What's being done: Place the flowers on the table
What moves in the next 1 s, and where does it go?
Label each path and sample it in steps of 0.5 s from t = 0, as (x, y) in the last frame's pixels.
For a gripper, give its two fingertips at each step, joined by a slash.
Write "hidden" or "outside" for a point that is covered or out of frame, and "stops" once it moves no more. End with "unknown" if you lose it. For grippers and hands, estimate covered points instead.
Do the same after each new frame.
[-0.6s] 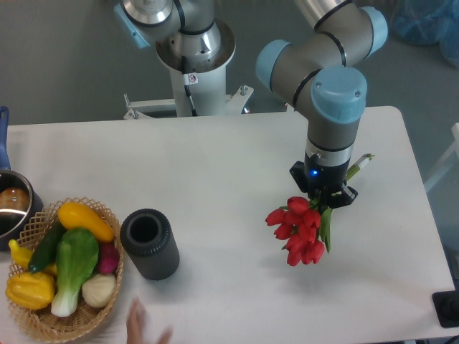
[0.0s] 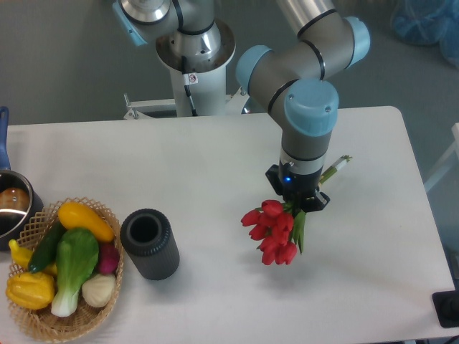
red tulip bouquet: (282, 221) (264, 216) (247, 216)
black robot gripper: (291, 205)/(300, 209) (275, 201)/(283, 205) (274, 197)/(306, 215)

